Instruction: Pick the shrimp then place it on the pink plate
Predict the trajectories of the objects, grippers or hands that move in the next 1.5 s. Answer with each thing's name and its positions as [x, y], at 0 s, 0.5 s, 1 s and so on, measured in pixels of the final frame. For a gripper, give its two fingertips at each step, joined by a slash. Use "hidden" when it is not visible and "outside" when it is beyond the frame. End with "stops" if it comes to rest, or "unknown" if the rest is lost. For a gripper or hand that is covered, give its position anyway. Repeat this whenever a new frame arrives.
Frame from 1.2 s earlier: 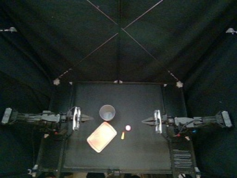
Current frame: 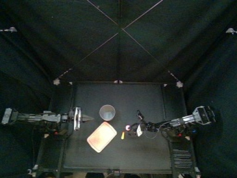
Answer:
right gripper: [128, 132]/[128, 134] [126, 135]/[128, 139] [122, 136]/[124, 142] [120, 135]/[121, 140]

